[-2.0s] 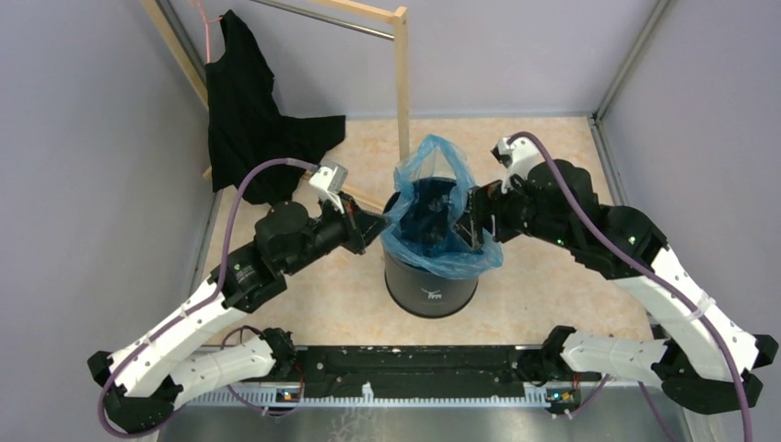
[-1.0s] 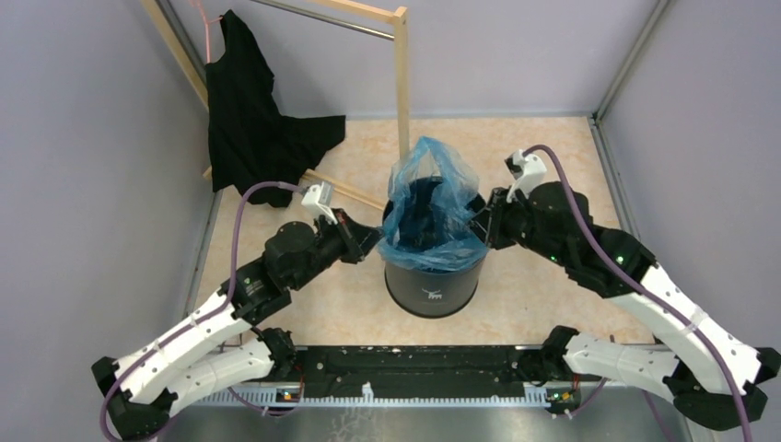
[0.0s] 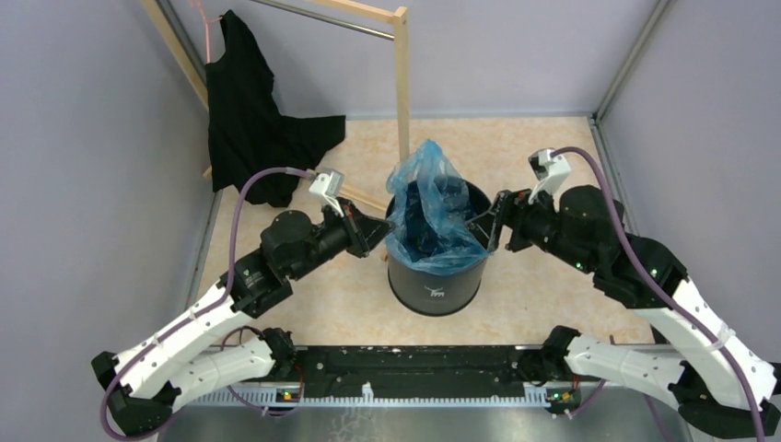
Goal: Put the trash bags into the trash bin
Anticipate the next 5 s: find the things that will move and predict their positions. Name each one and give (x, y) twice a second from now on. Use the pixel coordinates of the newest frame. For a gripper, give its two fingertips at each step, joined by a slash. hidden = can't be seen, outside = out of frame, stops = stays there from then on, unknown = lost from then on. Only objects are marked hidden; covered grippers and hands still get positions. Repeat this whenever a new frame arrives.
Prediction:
blue plastic trash bag: (434, 216) (432, 216) (434, 216) (436, 219) (439, 224) stops
robot's left gripper: (394, 223)/(394, 223) (384, 232)/(384, 232) (381, 227)/(387, 229) (380, 238)/(380, 238) (379, 260)/(379, 260) (374, 258)/(379, 259) (344, 228)/(375, 237) (375, 208)/(404, 217) (377, 206)/(381, 207) (373, 199)/(376, 200) (381, 198)/(390, 201)
robot's right gripper: (464, 222)/(492, 215) (462, 230)/(469, 228) (474, 222)/(474, 222) (488, 234)/(488, 234) (502, 252)/(502, 252) (503, 247)/(509, 248) (506, 230)/(538, 224) (471, 186)/(502, 181) (475, 181)/(478, 181) stops

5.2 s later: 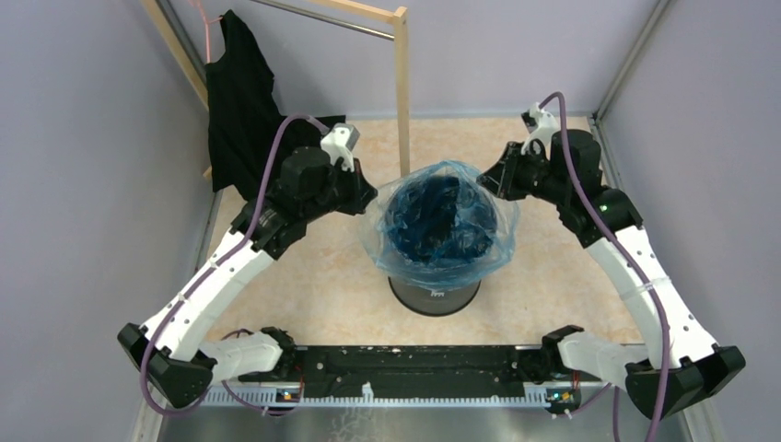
robot's left gripper: (376, 190)/(376, 190) (371, 193)/(371, 193) (386, 224)/(386, 224) (372, 232)/(381, 233) (333, 224)/(365, 228) (370, 266)/(383, 266) (388, 277)/(389, 276) (363, 277)/(373, 276) (335, 262)/(361, 263) (372, 251)/(380, 251) (390, 264)/(393, 264)
robot's right gripper: (479, 178)/(481, 178) (480, 173)/(482, 173) (480, 201)/(482, 201) (486, 208)/(496, 209) (514, 216)/(544, 218) (488, 259)/(495, 262) (483, 271)/(488, 273) (505, 209)/(537, 211) (442, 209)/(468, 202) (443, 220)/(462, 215) (443, 229)/(468, 220)

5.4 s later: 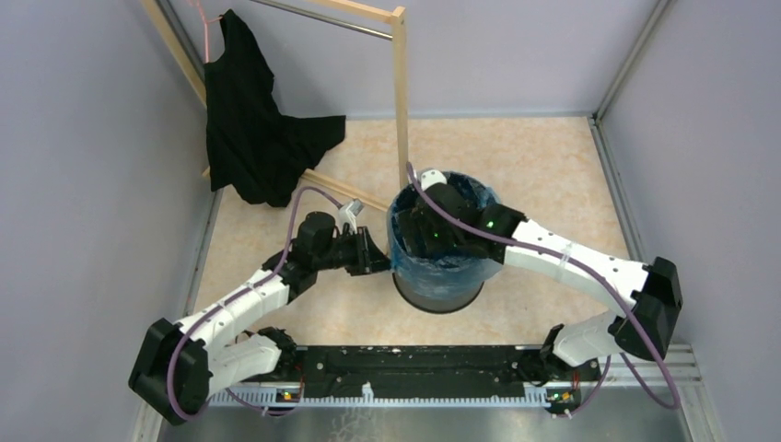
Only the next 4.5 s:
blue plastic trash bag: (443, 237) (454, 240) (455, 242) (487, 221) (519, 179) (525, 132) (521, 113) stops
dark grey trash bin: (442, 243) (451, 248) (451, 248) (483, 229) (514, 188) (521, 145) (518, 127) stops
robot's left gripper: (392, 265)/(396, 264) (394, 265)/(399, 264) (382, 262)/(401, 261) (334, 228)/(361, 237) (309, 226)/(341, 234) (309, 224)/(342, 230) (316, 227)/(346, 231) (318, 231)/(347, 236) (302, 212)/(335, 217) (255, 174)/(295, 182)
robot's right gripper: (406, 246)/(437, 233) (442, 222)/(480, 216) (430, 243)/(465, 234) (473, 213)/(510, 216) (513, 161)/(548, 168) (505, 99)/(536, 106) (511, 103)/(545, 110) (519, 73)/(557, 83) (512, 206)/(543, 201) (549, 204)/(589, 194)

